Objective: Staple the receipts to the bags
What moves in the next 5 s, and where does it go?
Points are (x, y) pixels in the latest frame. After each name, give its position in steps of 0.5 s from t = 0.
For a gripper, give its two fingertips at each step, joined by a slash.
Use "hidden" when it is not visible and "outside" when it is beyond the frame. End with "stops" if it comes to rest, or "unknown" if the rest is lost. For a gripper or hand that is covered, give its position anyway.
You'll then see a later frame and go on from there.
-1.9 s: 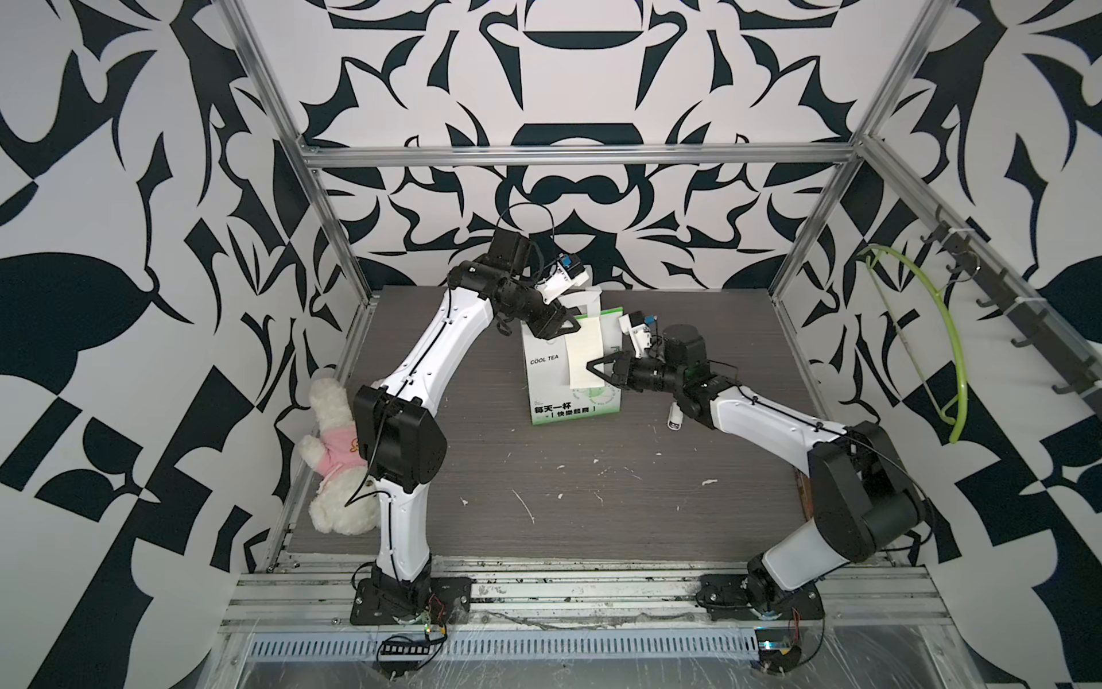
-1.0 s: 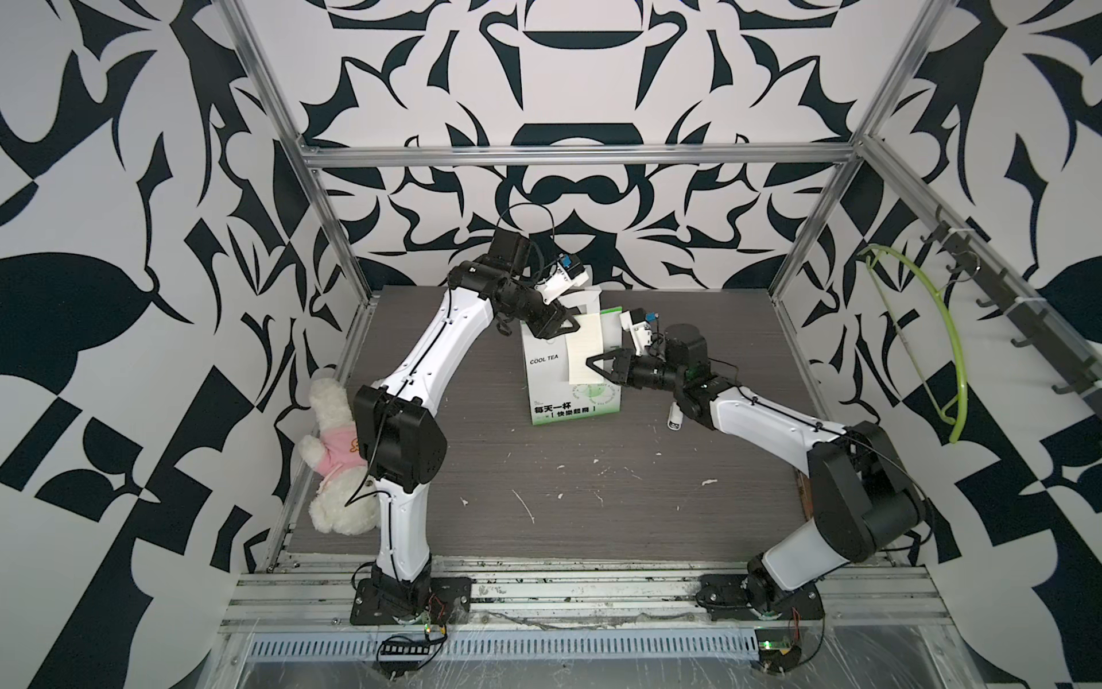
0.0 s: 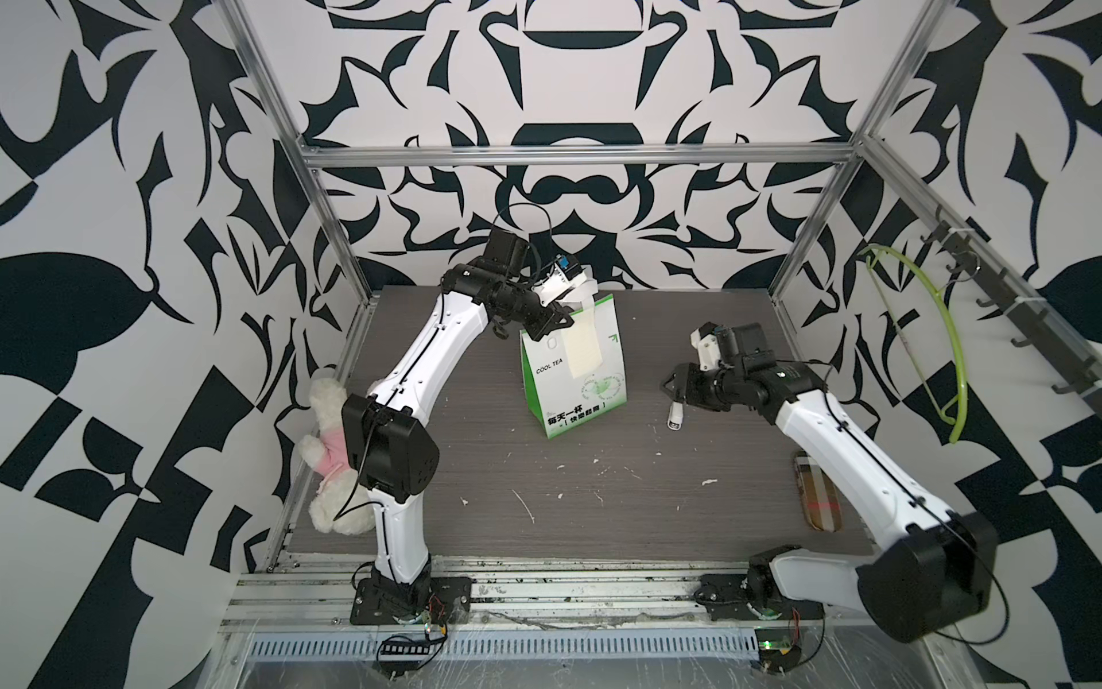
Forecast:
white and green bag: (573, 365) (574, 373) (576, 377) (577, 377) (577, 378) (582, 381) (591, 385) stops
cream paper receipt: (582, 343) (583, 351) (585, 357) (585, 357) (587, 358) (591, 361) (600, 361) stops
small white stapler: (675, 415) (675, 415) (675, 415) (676, 415) (688, 408) (673, 359) (641, 317) (620, 302) (620, 308) stops
left gripper: (572, 324)/(573, 319) (575, 332)/(577, 327) (578, 338)/(579, 332) (579, 338)/(580, 332) (580, 339)/(582, 334) (585, 341)/(587, 335) stops
right gripper: (665, 379)/(663, 389) (673, 389)/(669, 402) (674, 402)/(678, 413) (671, 410)/(684, 416) (683, 405)/(694, 410) (671, 359)/(672, 367) (638, 321)/(635, 328) (616, 310)/(612, 317) (613, 318)/(610, 324) stops

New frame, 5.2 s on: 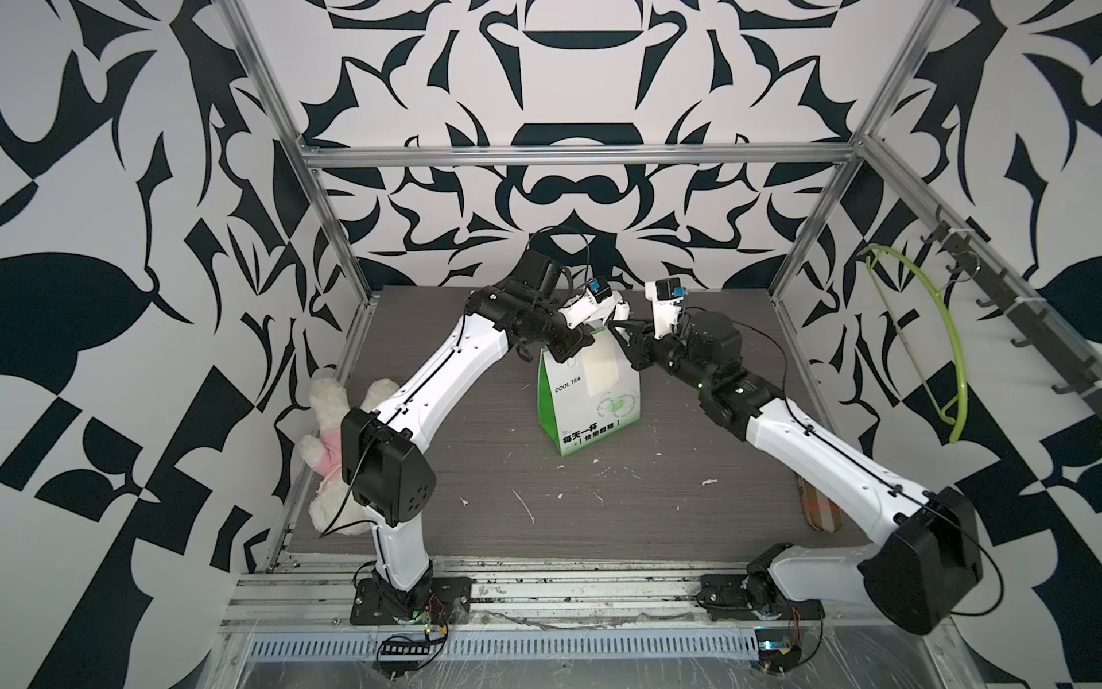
small white stapler: (618, 315) (615, 315) (621, 318) (620, 325) (617, 330) (610, 337) (615, 350) (617, 348) stops
right gripper: (613, 320)/(610, 327) (610, 319)/(606, 326) (615, 322)/(611, 329) (614, 328)/(609, 336) (620, 332)/(613, 342) (650, 334)/(646, 343) (634, 360)/(630, 367) (632, 355)/(625, 366) (631, 349)/(620, 364) (630, 344)/(617, 361) (630, 338)/(618, 357)

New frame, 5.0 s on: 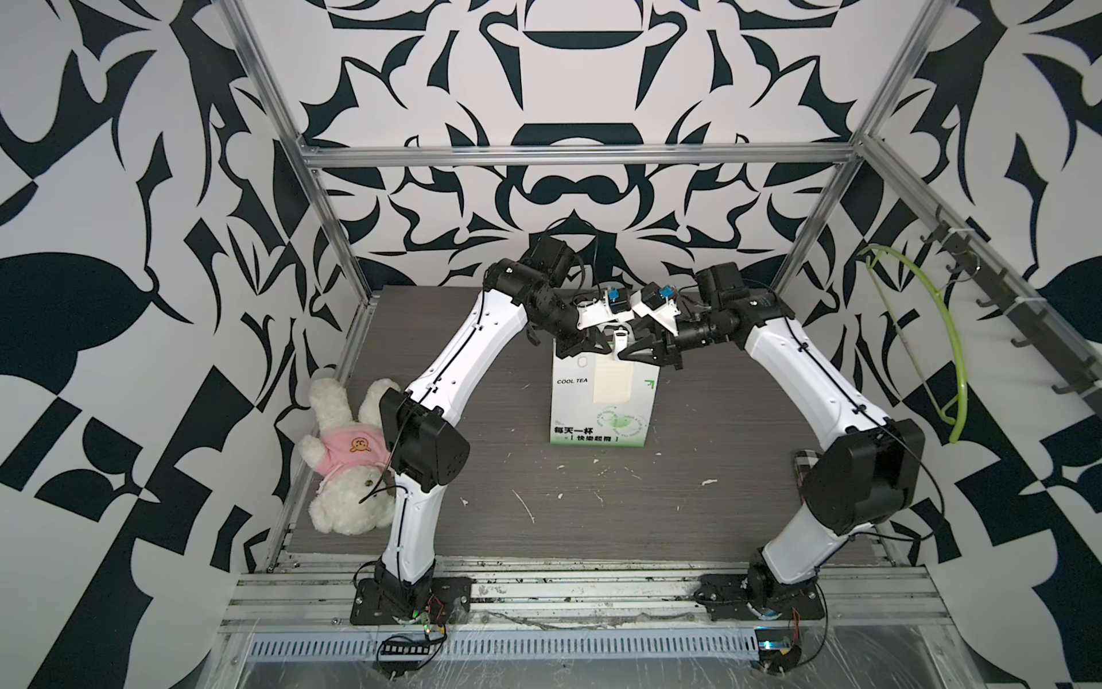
cream paper receipt: (613, 376) (613, 374) (623, 369) (628, 364) (632, 361) (631, 365) (633, 363) (633, 364) (630, 362) (617, 354) (611, 347)
small white stapler: (620, 341) (620, 341) (630, 339) (629, 327) (628, 317) (629, 320) (632, 318) (640, 310) (660, 304) (673, 321) (677, 341)
left gripper: (610, 351)/(611, 346) (610, 351)/(611, 346) (618, 344)/(620, 339) (620, 339)/(622, 334) (621, 335)/(623, 329) (621, 338)/(622, 332) (625, 337)/(626, 332) (625, 337)/(626, 332) (623, 337)/(625, 332) (612, 331)/(614, 324) (602, 334)/(605, 323)
right gripper: (630, 338)/(618, 357) (630, 341)/(618, 358) (653, 334)/(647, 344) (641, 329)/(635, 338) (632, 323)/(626, 332) (635, 321)/(630, 328) (630, 324)/(627, 334) (637, 315)/(634, 323) (657, 307)/(654, 315) (673, 320)/(669, 328) (678, 338)/(674, 346)

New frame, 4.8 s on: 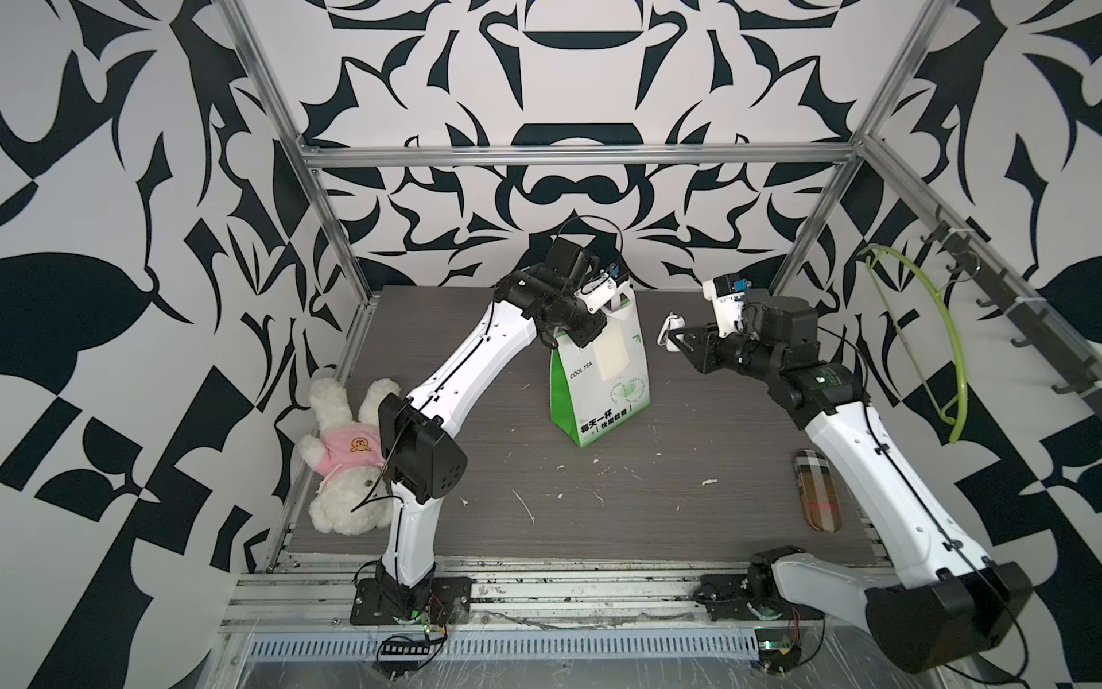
white and green bag: (599, 370) (601, 368) (603, 370) (603, 370) (604, 372) (602, 369) (584, 362) (567, 358) stops
cream paper receipt: (611, 348) (610, 345) (613, 350) (613, 351) (616, 354) (611, 348) (583, 335) (557, 328) (553, 336) stops
small white stapler: (670, 332) (690, 358) (696, 374) (696, 400) (693, 419) stops
left gripper: (603, 329)/(606, 319) (600, 345)/(603, 331) (590, 361)/(594, 345) (532, 375)/(542, 356) (492, 412)/(498, 386) (465, 431)/(464, 404) (457, 428)/(453, 399) (453, 420)/(446, 391) stops
right gripper: (672, 331)/(668, 338) (691, 354)/(687, 362) (696, 369)/(692, 377) (697, 393)/(694, 403) (696, 408)/(691, 419) (700, 399)/(696, 417) stops

